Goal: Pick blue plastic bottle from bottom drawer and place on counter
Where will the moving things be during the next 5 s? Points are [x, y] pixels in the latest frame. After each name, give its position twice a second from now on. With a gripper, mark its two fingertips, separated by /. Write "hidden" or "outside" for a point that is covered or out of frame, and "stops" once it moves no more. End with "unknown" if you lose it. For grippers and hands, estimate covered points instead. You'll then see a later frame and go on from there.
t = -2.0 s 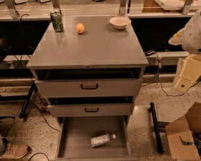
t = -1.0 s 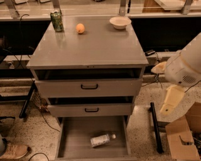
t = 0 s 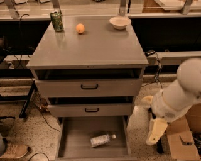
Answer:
robot gripper with yellow fingers: [142, 100]/[149, 144] [136, 109]/[139, 149] [129, 114]/[131, 150] [128, 114]/[129, 149] [125, 115]/[127, 148] [122, 118]/[124, 149] [118, 121]/[121, 149] [116, 124]/[119, 151] [115, 127]/[118, 153] [110, 129]/[114, 153] [105, 129]/[110, 153]

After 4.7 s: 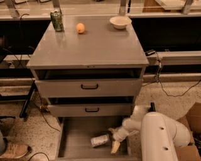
clear plastic bottle with blue-white label: [102, 140] [102, 140] [102, 140] [102, 141] [103, 141] [106, 139] [110, 135] [111, 135] [113, 134] [115, 132] [117, 129]
robot gripper with yellow fingers: [109, 129]/[112, 153] [103, 129]/[108, 153] [100, 132]/[104, 150] [98, 136]/[101, 148] [100, 136]/[102, 147] [102, 133]/[105, 145] [106, 129]/[109, 142] [107, 129]/[110, 142] [109, 127]/[112, 141] [111, 125]/[115, 140] [113, 121]/[117, 137]

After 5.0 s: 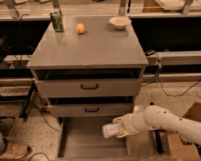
clear plastic bottle with blue-white label: [117, 129] [119, 122] [121, 114] [123, 108] [124, 96] [125, 81] [126, 67] [122, 57] [118, 50] [117, 49] [117, 47]
robot gripper with yellow fingers: [113, 121]/[117, 137] [115, 115]/[119, 131] [117, 106]/[122, 123] [118, 100]/[124, 117] [119, 88]/[126, 105] [120, 73]/[127, 91] [121, 58]/[129, 77] [117, 48]/[125, 65] [114, 42]/[121, 58] [113, 41]/[118, 56] [111, 40]/[116, 55]

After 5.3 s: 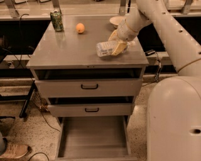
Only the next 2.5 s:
clear plastic bottle with blue-white label: [114, 48] [112, 49] [110, 48] stops
robot gripper with yellow fingers: [108, 41]/[113, 55] [106, 41]/[111, 55] [104, 41]/[109, 55] [104, 35]/[115, 60] [104, 32]/[117, 60] [118, 19]/[130, 54]

